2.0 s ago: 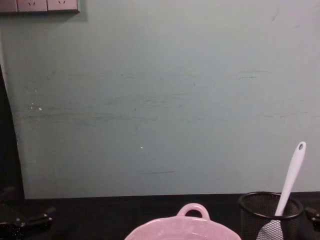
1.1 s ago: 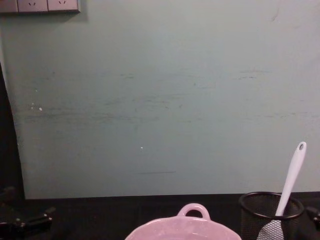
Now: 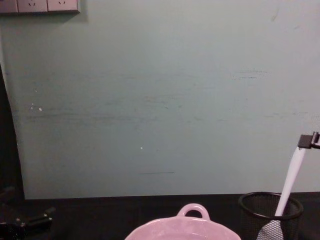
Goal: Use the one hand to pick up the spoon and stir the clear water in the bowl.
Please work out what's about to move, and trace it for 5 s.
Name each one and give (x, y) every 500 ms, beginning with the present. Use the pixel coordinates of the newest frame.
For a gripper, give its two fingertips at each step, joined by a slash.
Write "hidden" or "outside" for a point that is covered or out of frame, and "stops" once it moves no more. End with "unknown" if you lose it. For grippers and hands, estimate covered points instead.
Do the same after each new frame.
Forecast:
white silicone spatula: (283, 202) (283, 202) (283, 202) (282, 202) (282, 199) (283, 159) (250, 116) (200, 144) (172, 185) (155, 206) (166, 196)
robot's right gripper: (302, 141)/outside (281, 144)/(306, 161) (281, 144)/(305, 160) (286, 148)/(300, 157) (294, 151)/(297, 154) (293, 110)/(297, 111) (273, 32)/(276, 33) (192, 79)/(196, 80) (178, 132)/(181, 131) (154, 144)/(158, 142) (158, 136)/(162, 134)

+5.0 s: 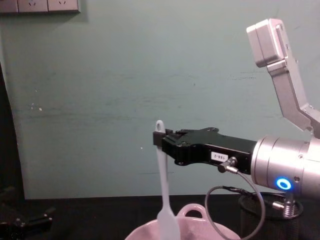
white silicone spatula: (166, 196) (189, 200) (171, 202) (158, 199) (179, 192) (182, 191) (167, 190) (168, 190) (195, 192) (168, 205) (162, 198)
robot's right gripper: (158, 136)/(162, 134) (181, 138)/(185, 136) (168, 140)/(173, 138) (149, 133)/(153, 132) (174, 130)/(178, 128) (181, 135)/(185, 133) (152, 136)/(156, 135) (168, 129)/(173, 127) (194, 131)/(198, 130) (164, 151)/(168, 149) (157, 139)/(162, 138)

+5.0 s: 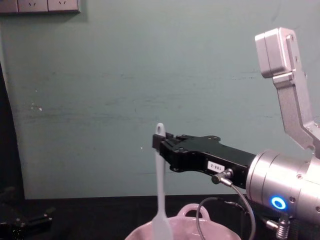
white silicone spatula: (162, 198) (192, 190) (185, 201) (162, 200) (183, 191) (194, 207) (167, 217) (175, 200) (198, 194) (187, 210) (160, 214)
robot's right gripper: (157, 139)/(162, 138) (188, 134)/(193, 132) (184, 138)/(189, 137) (157, 140)/(162, 139) (182, 131)/(187, 129) (194, 146)/(199, 144) (150, 156)/(155, 155) (169, 141)/(174, 140) (192, 134)/(197, 132) (178, 146)/(183, 145) (145, 151)/(149, 150)

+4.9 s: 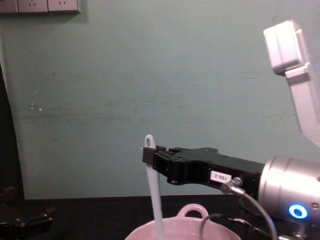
white silicone spatula: (158, 217) (165, 201) (184, 186) (203, 171) (226, 163) (253, 166) (281, 170) (280, 183) (279, 196) (278, 198) (281, 201)
robot's right gripper: (148, 153)/(153, 152) (158, 142)/(163, 141) (181, 133)/(186, 131) (195, 123)/(200, 123) (246, 74)/(250, 76) (296, 81)/(299, 83) (294, 111)/(297, 113) (291, 133)/(295, 135) (289, 143)/(293, 145) (288, 145)/(293, 147) (280, 140)/(297, 150)

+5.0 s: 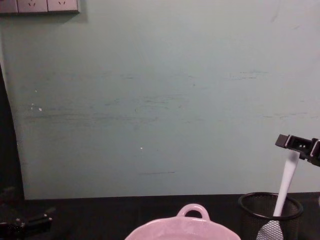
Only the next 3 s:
robot's right gripper: (280, 140)/(297, 150) (275, 138)/(302, 152) (279, 149)/(311, 150) (306, 165)/outside outside outside outside

